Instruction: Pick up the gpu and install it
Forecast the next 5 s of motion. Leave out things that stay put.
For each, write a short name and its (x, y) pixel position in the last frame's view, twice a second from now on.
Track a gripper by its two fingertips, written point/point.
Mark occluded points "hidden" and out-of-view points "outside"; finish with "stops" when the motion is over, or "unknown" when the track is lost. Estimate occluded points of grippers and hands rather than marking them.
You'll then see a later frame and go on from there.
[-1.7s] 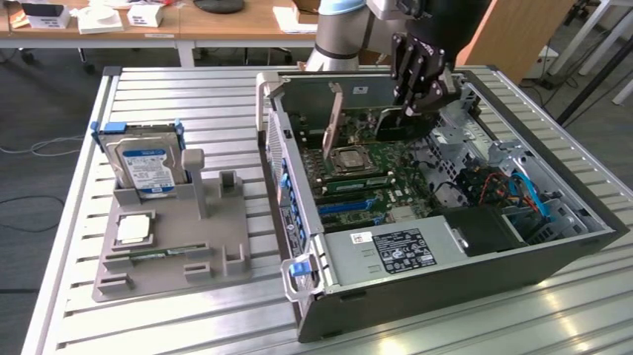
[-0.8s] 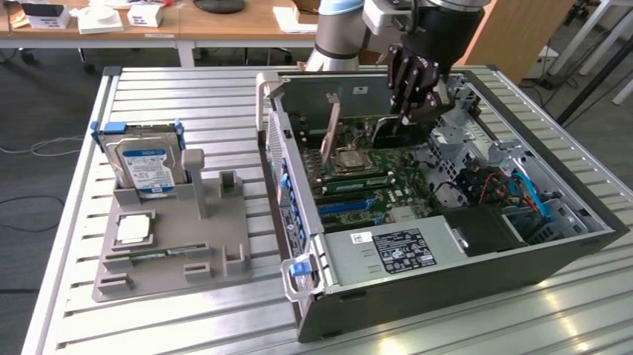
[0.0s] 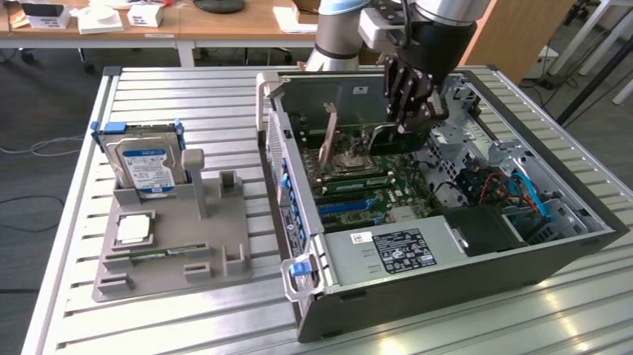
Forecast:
graphics card with metal bracket: (372, 141) (370, 144) (369, 147) (367, 150) (366, 152) (365, 154) (364, 156) (363, 159) (362, 162) (361, 165) (360, 168)
black robot gripper: (400, 136)/(399, 131) (398, 139)/(397, 135) (396, 143)/(395, 138) (394, 146)/(393, 141) (392, 148)/(391, 143) (390, 150)/(389, 145) (389, 152)/(388, 148) (387, 155)/(386, 150) (386, 158)/(385, 153) (385, 162)/(384, 157) (384, 165)/(384, 160)

